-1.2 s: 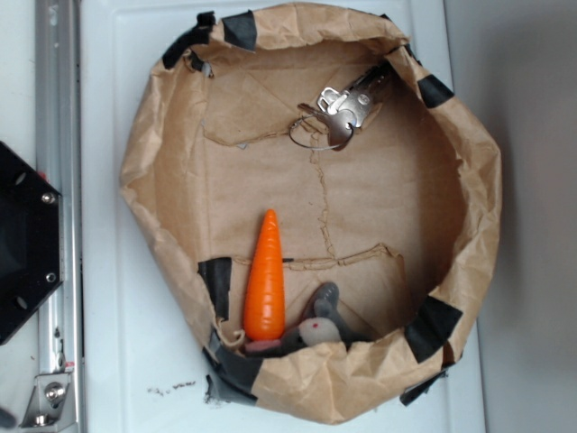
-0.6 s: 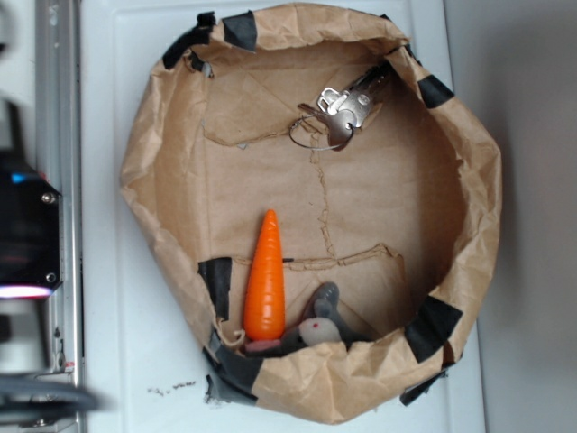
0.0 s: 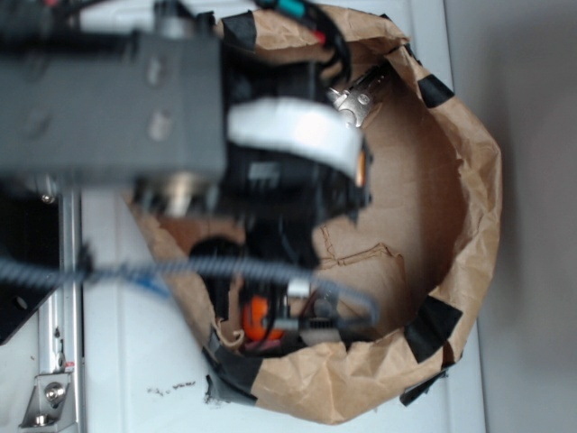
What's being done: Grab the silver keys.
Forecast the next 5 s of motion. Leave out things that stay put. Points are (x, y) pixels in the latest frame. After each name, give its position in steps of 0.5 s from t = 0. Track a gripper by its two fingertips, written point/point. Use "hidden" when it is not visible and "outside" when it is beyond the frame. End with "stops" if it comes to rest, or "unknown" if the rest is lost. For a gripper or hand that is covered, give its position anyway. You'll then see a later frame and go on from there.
robot's right gripper: (299, 170)/(298, 275) (298, 127)/(292, 226) (299, 126)/(292, 226) (300, 125)/(294, 224) (318, 105)/(308, 190) (332, 111)/(327, 193) (316, 132)/(311, 213) (331, 130)/(327, 207) (330, 142)/(328, 193) (331, 152)/(331, 174) (340, 166)/(341, 186)

